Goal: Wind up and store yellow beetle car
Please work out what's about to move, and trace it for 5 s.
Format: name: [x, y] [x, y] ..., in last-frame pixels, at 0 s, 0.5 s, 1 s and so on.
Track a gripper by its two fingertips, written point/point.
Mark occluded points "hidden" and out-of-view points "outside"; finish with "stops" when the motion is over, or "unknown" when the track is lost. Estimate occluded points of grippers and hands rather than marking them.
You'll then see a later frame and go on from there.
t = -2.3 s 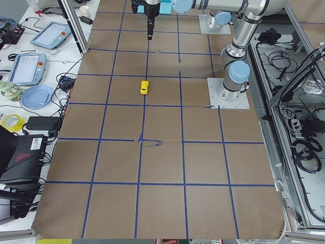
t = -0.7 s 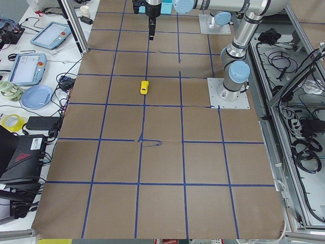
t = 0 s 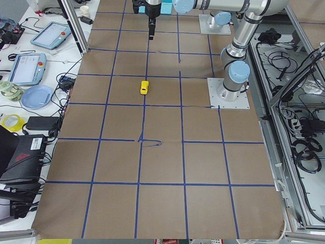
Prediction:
robot's left gripper: [151, 40]/[151, 29] [152, 39]/[152, 28] [152, 39]/[152, 29] [152, 40]/[152, 29] [151, 42]/[152, 31] [144, 55]/[153, 47] [139, 66]/[152, 64] [137, 76]/[149, 77] [137, 81]/[149, 82] [138, 84]/[149, 84] [140, 86]/[147, 86]

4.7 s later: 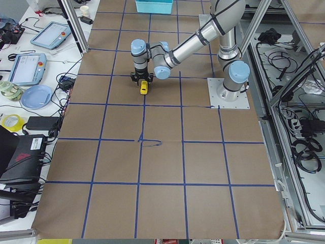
yellow toy beetle car: [144, 87] [144, 89] [143, 91] [143, 94] [143, 98] [143, 97] [144, 87] hidden hidden hidden hidden
robot's left gripper: [139, 85]/[148, 85] [141, 86]/[147, 87] [141, 89]/[146, 89] [141, 93]/[146, 93] [141, 98]/[147, 97] [141, 100]/[147, 99] [136, 98]/[149, 98] [136, 98]/[149, 98] [135, 90]/[148, 89] [130, 60]/[144, 55] [137, 42]/[145, 33]

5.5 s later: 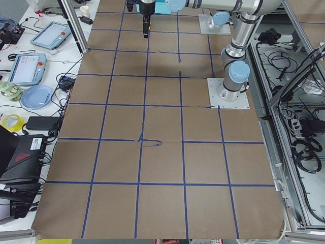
robot's right gripper: [151, 4]/outside [152, 15]/[142, 12] [150, 20]/[140, 18] [150, 23]/[141, 21] [152, 24]/[142, 23] [151, 26]/[146, 26] [148, 19]/[142, 19] outside outside outside [157, 2]/[152, 2]

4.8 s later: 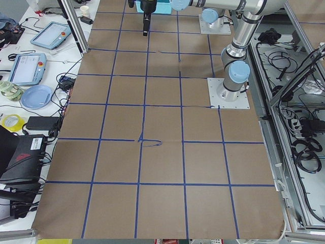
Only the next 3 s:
robot's right gripper: [156, 1]/[152, 1] [157, 2]/[151, 2] outside outside outside outside outside

